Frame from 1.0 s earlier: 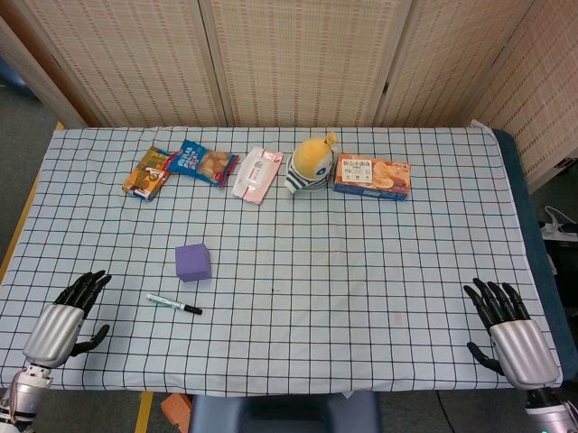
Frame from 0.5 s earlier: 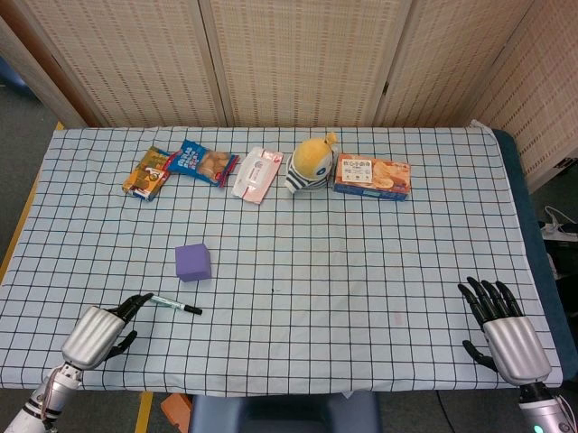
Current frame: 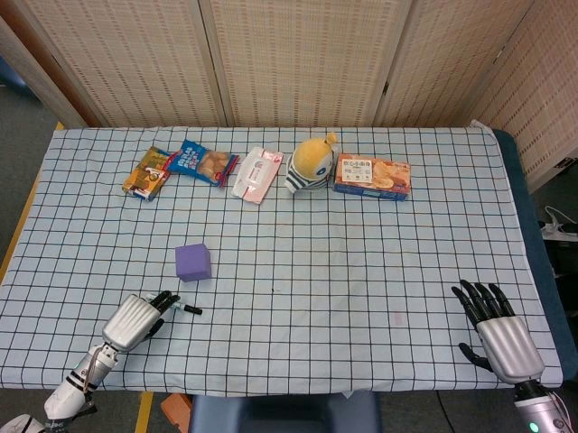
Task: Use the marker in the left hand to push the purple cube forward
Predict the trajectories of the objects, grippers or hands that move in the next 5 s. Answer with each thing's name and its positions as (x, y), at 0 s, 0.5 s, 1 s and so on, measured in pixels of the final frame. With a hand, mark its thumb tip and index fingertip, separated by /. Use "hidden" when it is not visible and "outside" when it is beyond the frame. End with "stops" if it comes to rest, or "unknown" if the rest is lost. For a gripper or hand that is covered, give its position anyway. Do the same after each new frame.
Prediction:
marker with black cap: (174, 304) (174, 304) (174, 304) (172, 300) (130, 278) (134, 269) (158, 264) (191, 262) (215, 259) (231, 252) (248, 247)
purple cube: (193, 262) (193, 262) (193, 262) (193, 262) (193, 262) (193, 262) (204, 262) (234, 262) (256, 258) (272, 252) (288, 247)
left hand: (163, 320)/(179, 297) (172, 312)/(185, 295) (169, 308)/(179, 293) (166, 303)/(174, 289) (122, 284)/(127, 270) (127, 274)/(132, 259) (153, 268)/(158, 253) (185, 266)/(193, 251) (210, 263)/(219, 247) (225, 256)/(236, 240) (243, 252)/(254, 236)
right hand: (461, 345)/(452, 288) (464, 344)/(457, 287) (463, 344)/(456, 288) (463, 345)/(455, 288) (459, 346)/(452, 289) (454, 347)/(444, 291) (455, 347)/(445, 291) (460, 346)/(450, 289) (465, 346)/(458, 287) (470, 342)/(465, 283) (480, 335)/(479, 276)

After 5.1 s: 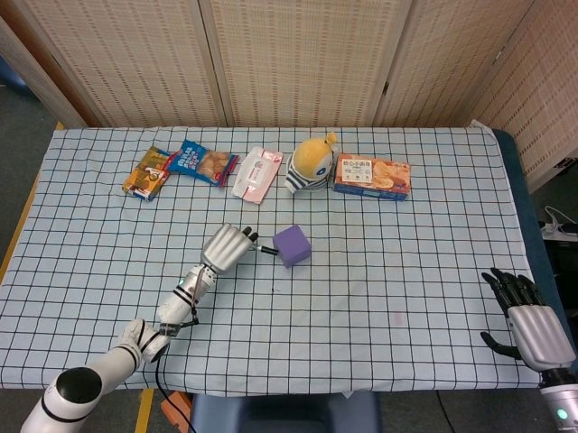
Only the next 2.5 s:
marker with black cap: (252, 246) (272, 246) (279, 249) (242, 259) (186, 270) (178, 272)
purple cube: (292, 246) (308, 243) (312, 241) stops
left hand: (247, 251)/(257, 235) (266, 251)/(278, 235) (273, 253)/(285, 237) (236, 264)/(247, 247) (179, 275)/(188, 259) (173, 281)/(187, 254)
right hand: (482, 334)/(482, 274) (493, 330)/(498, 270) (496, 331)/(502, 270) (486, 336)/(488, 276) (470, 342)/(467, 283) (470, 341)/(467, 282)

